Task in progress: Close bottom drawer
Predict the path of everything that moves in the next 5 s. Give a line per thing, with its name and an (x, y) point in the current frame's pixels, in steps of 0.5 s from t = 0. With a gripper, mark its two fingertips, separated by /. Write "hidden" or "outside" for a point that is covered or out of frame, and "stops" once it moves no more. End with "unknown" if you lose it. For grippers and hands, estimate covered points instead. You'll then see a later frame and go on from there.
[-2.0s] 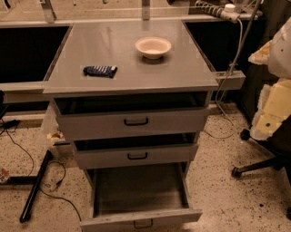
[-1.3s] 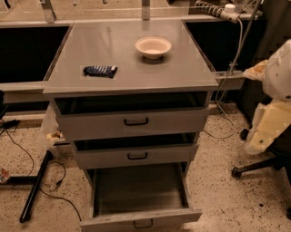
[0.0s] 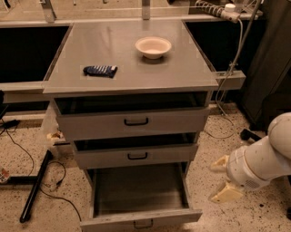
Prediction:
robot gripper with yellow fingers: (211, 168)/(211, 199) (204, 181)/(206, 190) (192, 191)/(193, 194) (188, 194)/(189, 198) (185, 198)/(186, 201) (183, 199)/(184, 203) (187, 198)/(188, 203) (184, 201)/(186, 205) (178, 207)/(180, 212) stops

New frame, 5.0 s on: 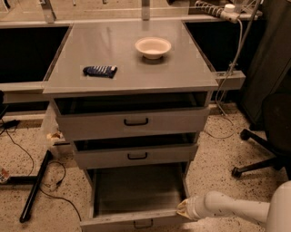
gray drawer with black handle: (140, 198) (140, 198) (140, 198) (140, 198) (140, 198) (140, 198) (140, 198) (140, 198) (140, 195) (139, 187) (139, 179)
robot gripper with yellow fingers: (177, 208)/(178, 213) (177, 210)/(178, 215) (176, 217)/(177, 222) (172, 223)/(173, 228) (169, 225)/(170, 229) (165, 226)/(166, 230) (164, 227)/(165, 230) (164, 223)/(167, 230) (164, 214)/(171, 230) (165, 211)/(169, 222) (165, 208)/(167, 212)

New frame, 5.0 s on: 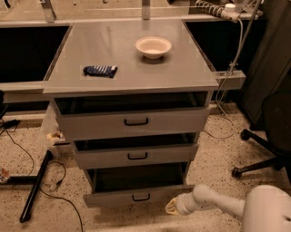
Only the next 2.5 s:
gray drawer with black handle: (139, 179) (138, 175) (138, 169) stops
robot gripper with yellow fingers: (165, 208)/(167, 212) (168, 203)/(169, 206) (170, 192)/(171, 195) (170, 192)/(171, 196) (169, 189)/(170, 199) (168, 186)/(170, 202)

